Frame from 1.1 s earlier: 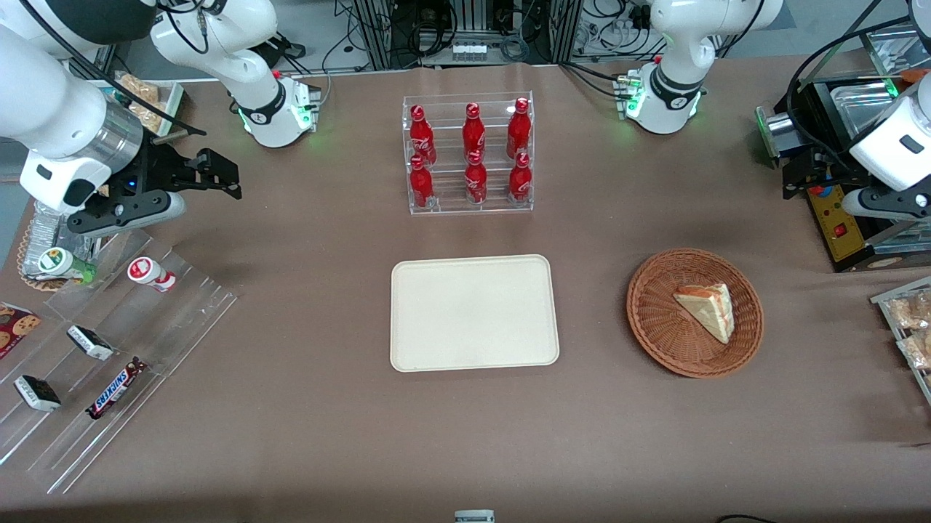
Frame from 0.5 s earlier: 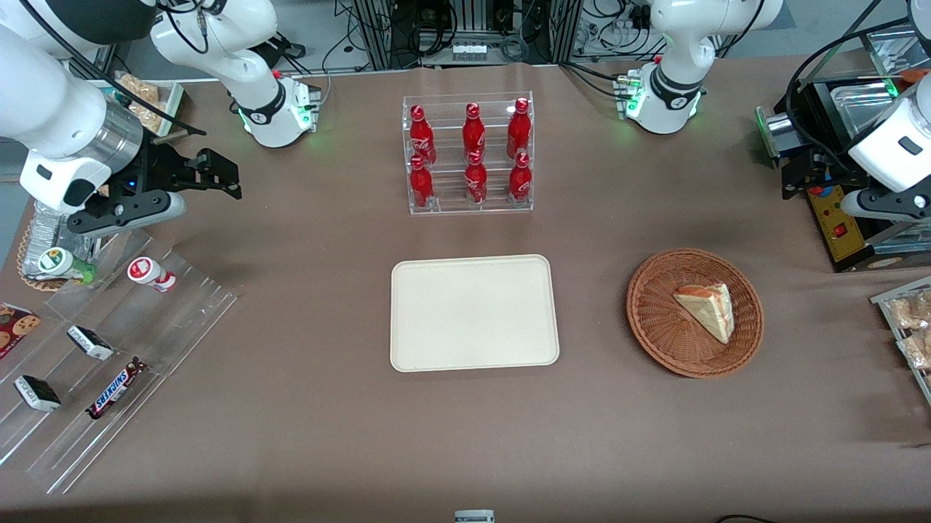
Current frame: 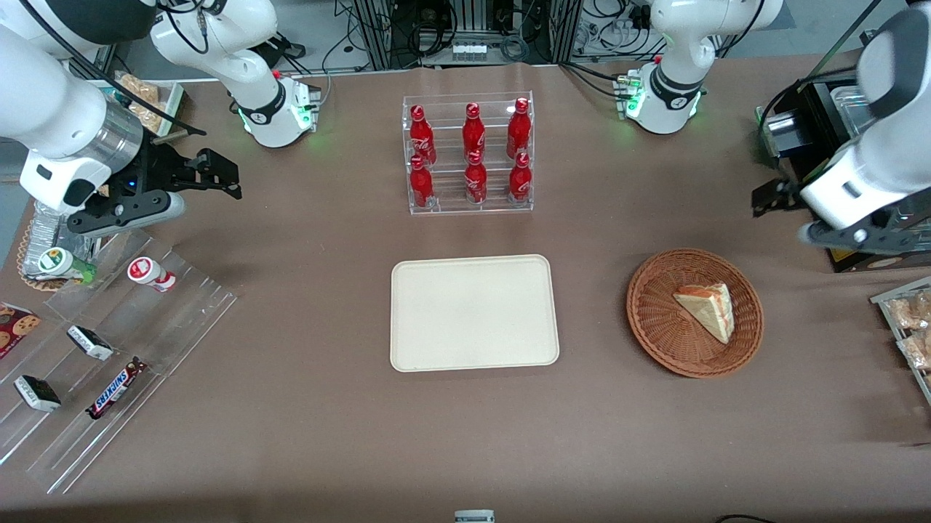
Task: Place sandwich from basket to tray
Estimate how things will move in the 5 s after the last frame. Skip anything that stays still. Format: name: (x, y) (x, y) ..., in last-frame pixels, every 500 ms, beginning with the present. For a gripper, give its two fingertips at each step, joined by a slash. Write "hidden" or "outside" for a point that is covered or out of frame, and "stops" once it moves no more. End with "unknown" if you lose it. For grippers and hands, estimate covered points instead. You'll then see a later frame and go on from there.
triangular sandwich: (708, 309) (708, 309) (707, 310) (697, 314) (687, 317) (646, 320) (530, 320) (485, 315) stops
gripper: (756, 213)/(812, 219) (705, 265)/(750, 266) (705, 292)/(737, 272) (713, 308)/(732, 280) (711, 312)/(717, 299) (652, 316)/(656, 312) (523, 308)/(529, 306) (478, 303)/(484, 302) (467, 311)/(491, 306) (511, 285)/(560, 275) (645, 282)/(699, 275)

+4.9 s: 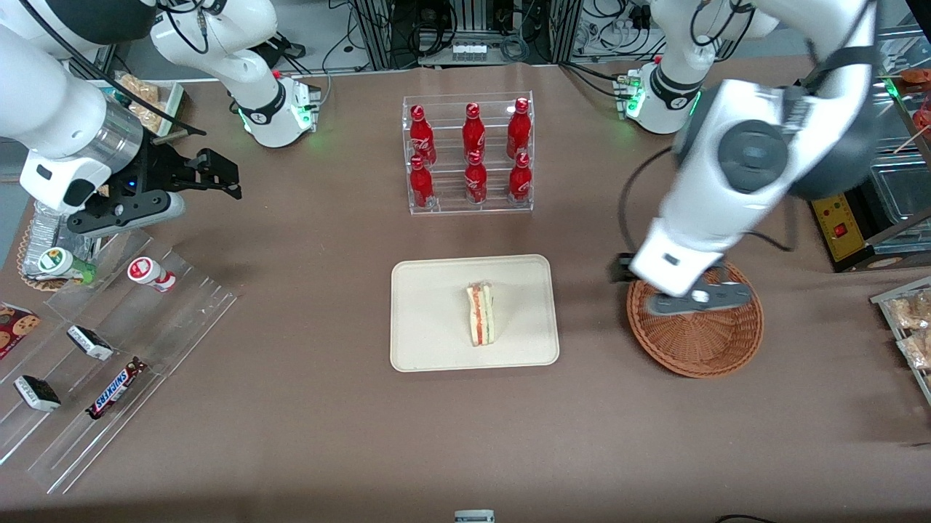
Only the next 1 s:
gripper: (624, 284)/(678, 276) (711, 244)/(770, 242) (774, 192)/(839, 196)

